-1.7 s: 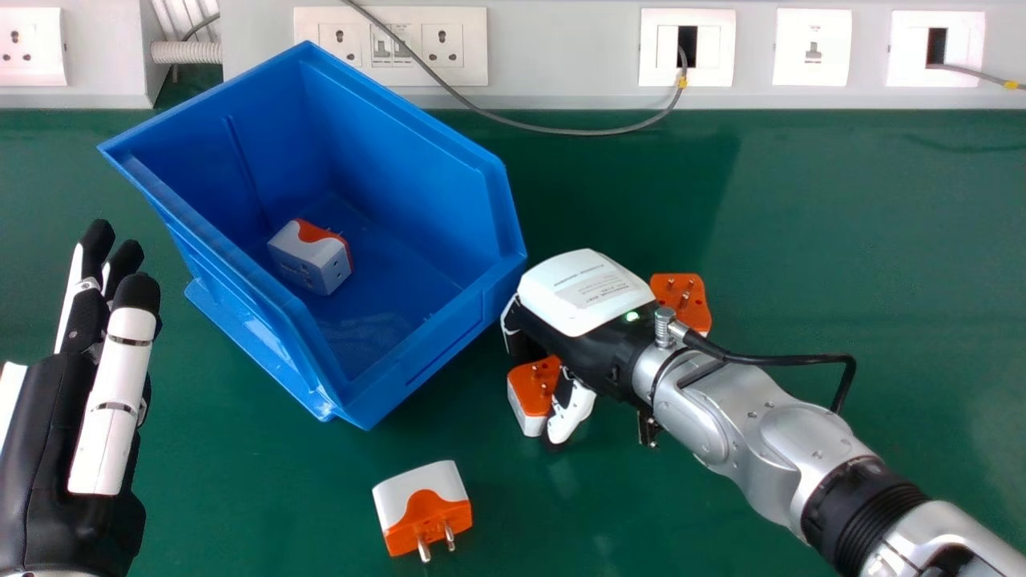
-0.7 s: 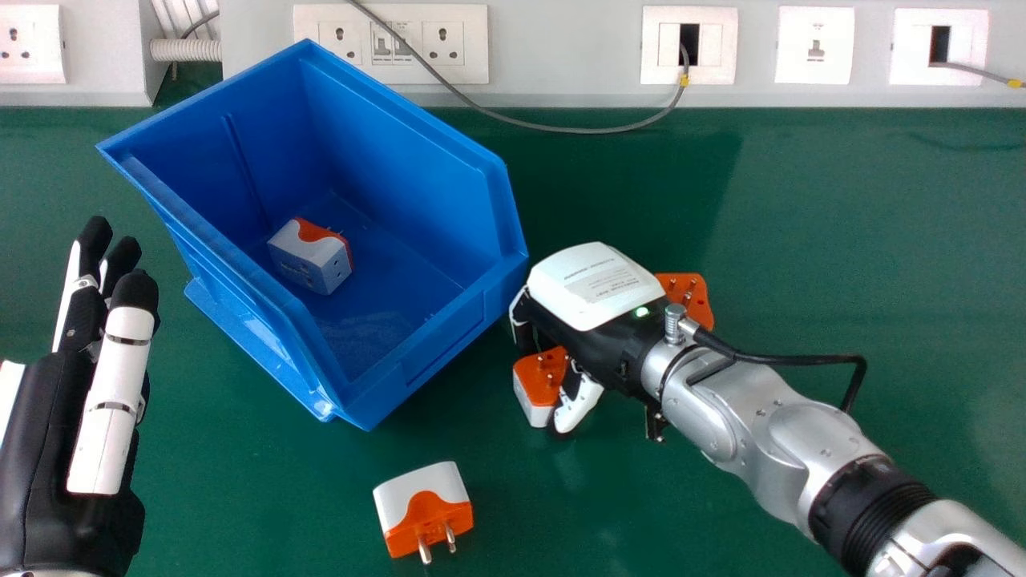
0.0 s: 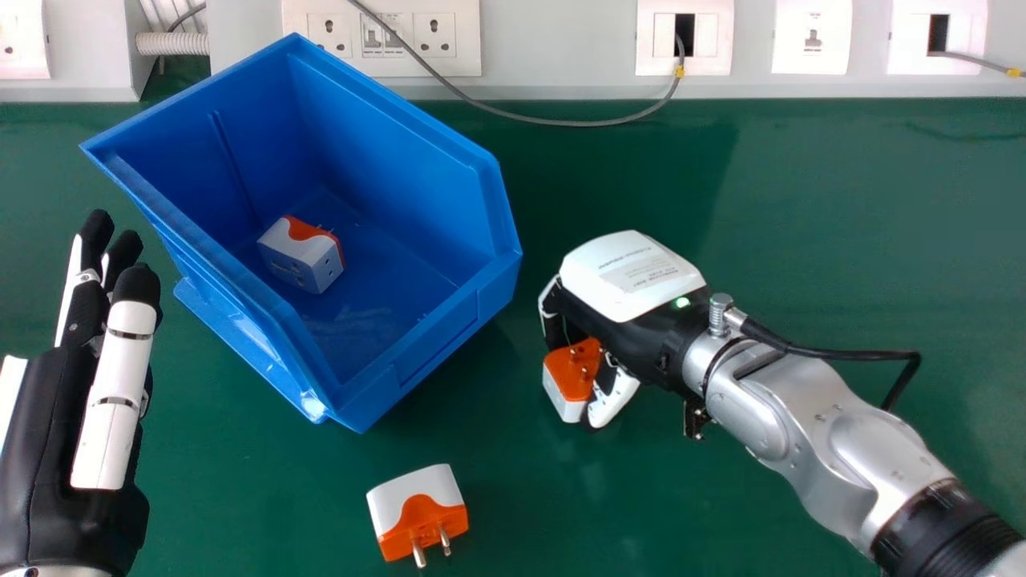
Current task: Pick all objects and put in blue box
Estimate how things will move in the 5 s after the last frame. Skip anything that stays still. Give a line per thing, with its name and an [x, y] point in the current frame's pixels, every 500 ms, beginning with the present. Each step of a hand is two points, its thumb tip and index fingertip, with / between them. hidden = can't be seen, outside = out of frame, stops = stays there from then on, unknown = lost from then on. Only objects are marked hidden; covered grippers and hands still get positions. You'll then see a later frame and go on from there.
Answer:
white and orange plug adapter: [577, 378] [548, 361] [518, 344] [489, 327] [385, 231] [337, 192] [328, 217] [340, 255] [357, 281] [366, 292] [369, 291]
right robot hand: [592, 425]/[558, 343] [561, 412]/[525, 323] [531, 400]/[492, 303] [500, 388]/[459, 284] [399, 290]/[353, 187] [357, 243]/[313, 152] [352, 261]/[309, 179] [365, 295]/[320, 219] [382, 320]/[337, 247] [390, 331]/[347, 256] [392, 329]/[349, 251]

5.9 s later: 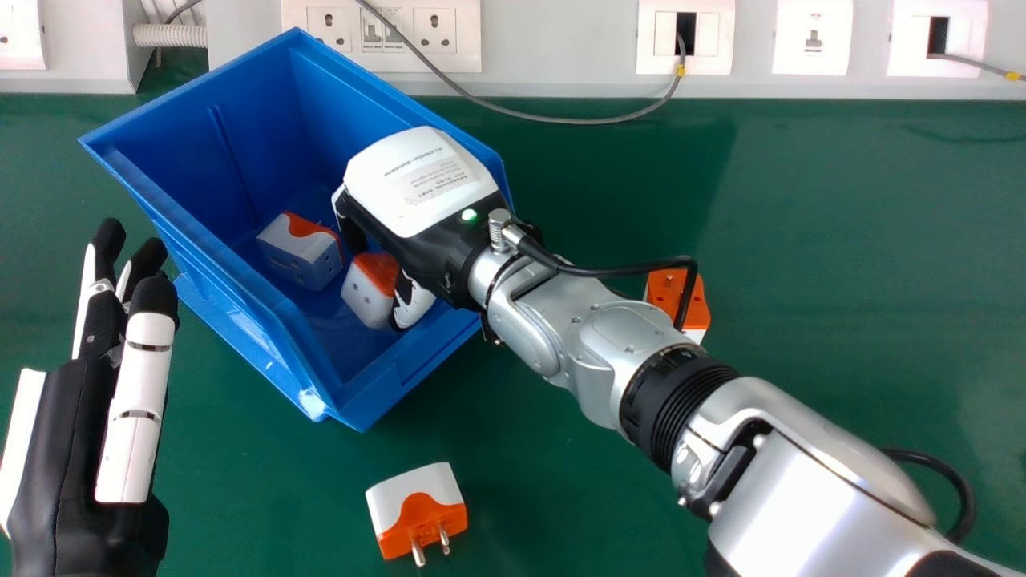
white and orange plug adapter: [374, 290] [367, 269] [360, 247] stops
right robot hand: [396, 324]/[354, 244] [379, 310]/[325, 209] [363, 297]/[296, 175] [344, 273]/[257, 119] [375, 268]/[267, 50] [480, 314]/[417, 50] [581, 362]/[626, 108] [640, 381]/[706, 150] [669, 381]/[699, 180] [694, 380]/[684, 211] [700, 384]/[678, 232]

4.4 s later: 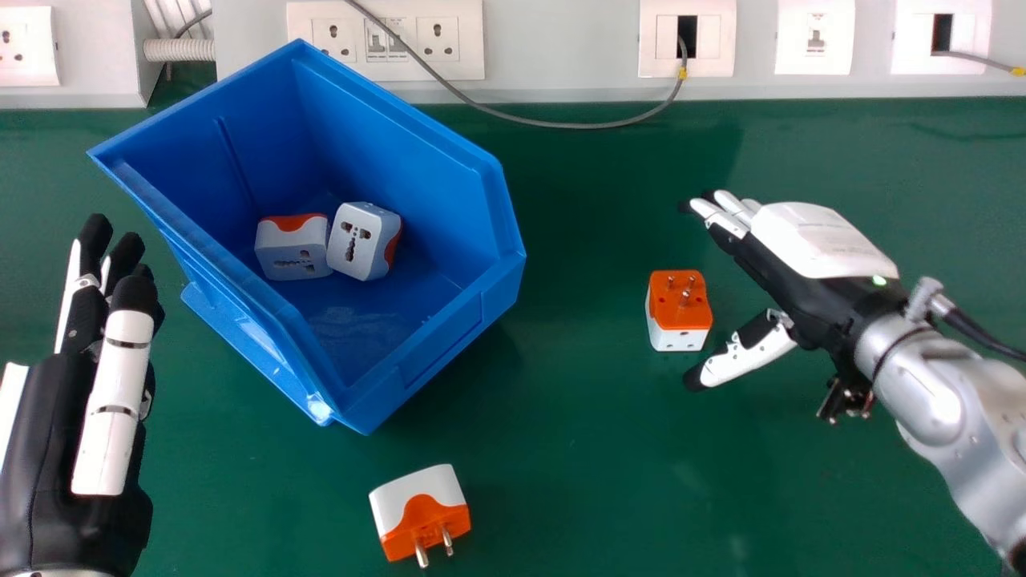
left robot hand: [136, 287]/[98, 223] [138, 285]/[99, 221] [136, 276]/[99, 213] [136, 274]/[98, 211] [137, 271]/[98, 208] [137, 266]/[98, 203] [136, 263]/[96, 199] [128, 263]/[89, 200] [122, 255]/[82, 194] stops
right robot hand: [693, 380]/[685, 207] [702, 383]/[681, 228] [689, 389]/[667, 248] [689, 384]/[663, 248] [687, 381]/[658, 251] [681, 380]/[651, 257] [678, 383]/[648, 263] [683, 381]/[652, 263] [681, 377]/[651, 264] [681, 371]/[654, 270] [681, 360]/[660, 273]

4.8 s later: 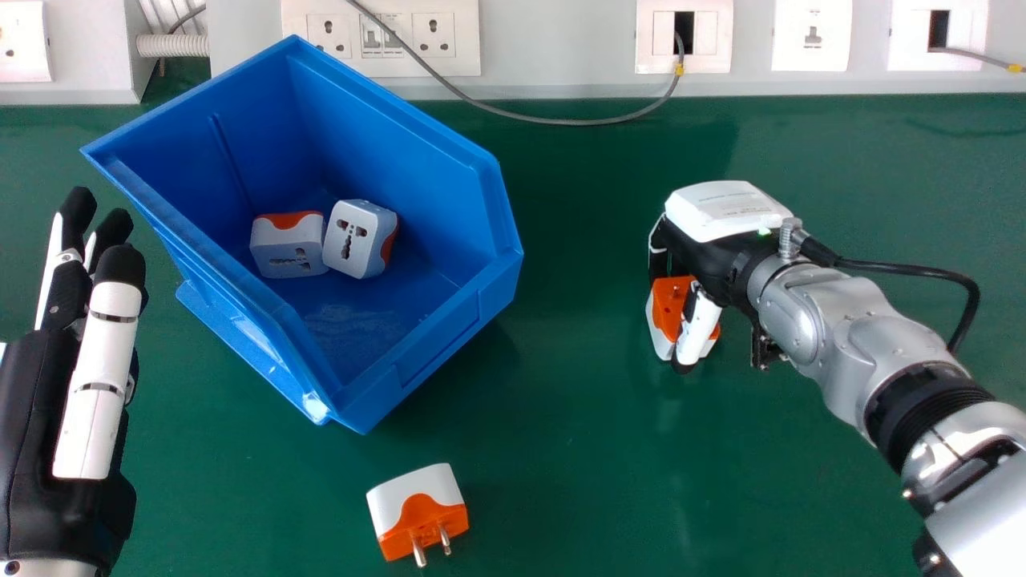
white and orange plug adapter: [683, 317] [685, 308] [681, 294] [675, 293] [643, 327] [539, 304] [436, 282] [387, 274] [376, 277] [364, 280] [366, 285]
left robot hand: [122, 256]/[80, 196] [120, 258]/[79, 197] [122, 262]/[79, 202] [124, 266]/[82, 205] [128, 268]/[88, 206] [127, 267]/[86, 205] [127, 266]/[84, 203] [127, 270]/[82, 206] [128, 277]/[78, 213] [128, 284]/[75, 220] [127, 284]/[74, 223]
right robot hand: [681, 364]/[659, 277] [681, 354]/[662, 268] [680, 342]/[659, 253] [678, 343]/[653, 250] [654, 385]/[621, 281] [558, 368]/[510, 254] [462, 351]/[400, 226] [415, 342]/[352, 220] [403, 338]/[345, 230] [390, 333]/[338, 239] [391, 338]/[340, 245]

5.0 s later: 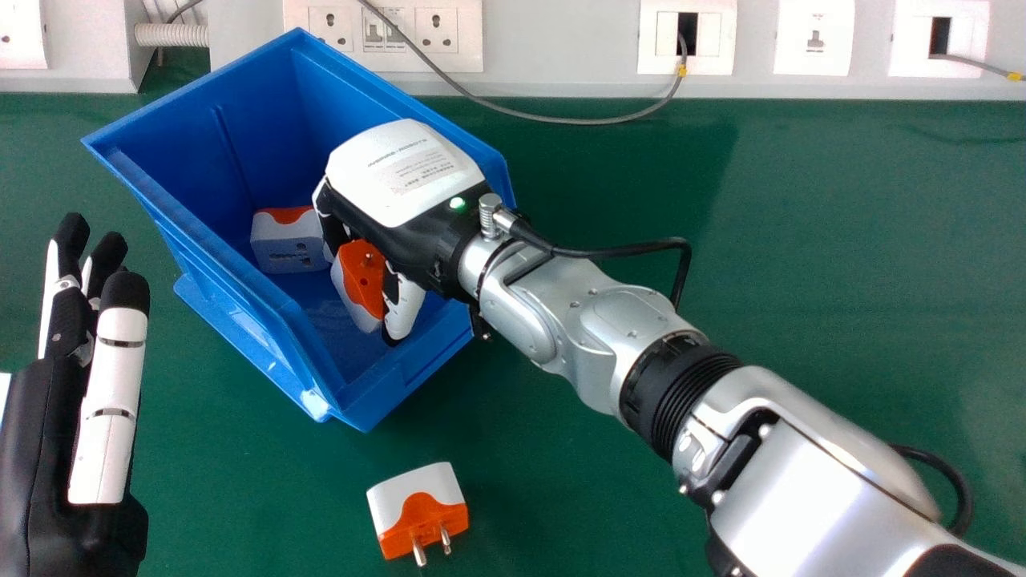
white and orange plug adapter: [366, 285] [355, 268] [357, 253] [367, 282] [356, 306] [356, 306] [356, 306] [355, 310] stops
left robot hand: [127, 284]/[74, 223] [135, 292]/[81, 231] [136, 301]/[82, 240] [133, 298]/[75, 237] [135, 300]/[77, 239] [137, 297]/[82, 235] [138, 297]/[86, 234] [131, 296]/[83, 232] [133, 302]/[87, 238] [141, 312]/[96, 250] [141, 315]/[94, 253]
right robot hand: [391, 338]/[340, 245] [379, 322]/[332, 227] [378, 309]/[335, 212] [383, 338]/[346, 239] [374, 343]/[313, 157] [346, 324]/[290, 124] [349, 278]/[273, 47] [433, 293]/[355, 18] [516, 423]/[463, 159] [556, 565]/[524, 359] [535, 575]/[485, 441]

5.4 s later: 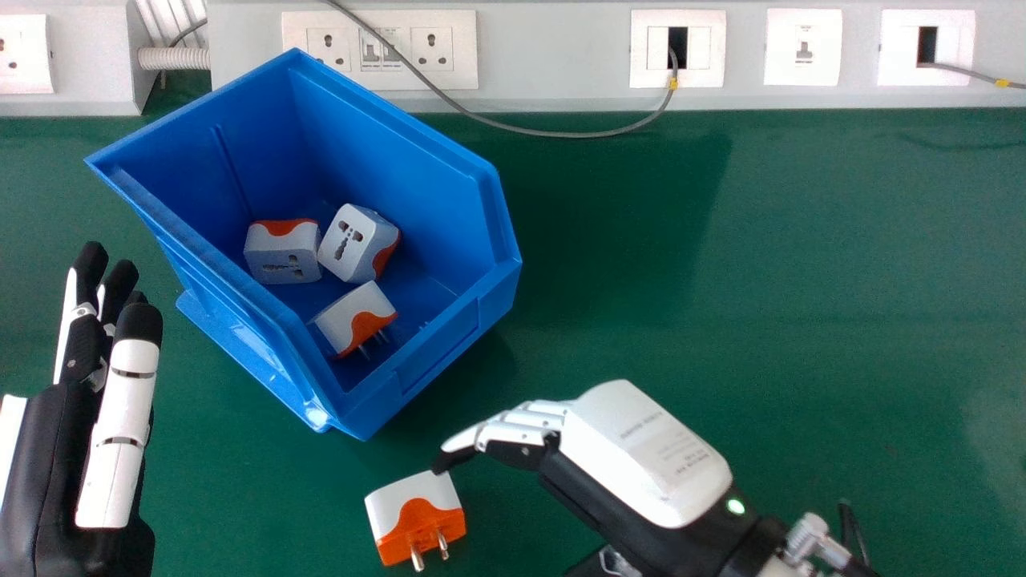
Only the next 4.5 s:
left robot hand: [139, 314]/[93, 252] [138, 311]/[91, 248] [136, 303]/[88, 240] [136, 297]/[90, 232] [135, 292]/[89, 228] [134, 287]/[89, 223] [132, 283]/[87, 218] [130, 279]/[84, 213] stops
right robot hand: [516, 575]/[439, 465] [489, 575]/[394, 457] [487, 575]/[382, 441] [479, 575]/[377, 447] [472, 575]/[377, 447] [464, 575]/[377, 446] [457, 575]/[374, 447] [451, 575]/[361, 457] [447, 575]/[361, 473] [444, 575]/[374, 486]

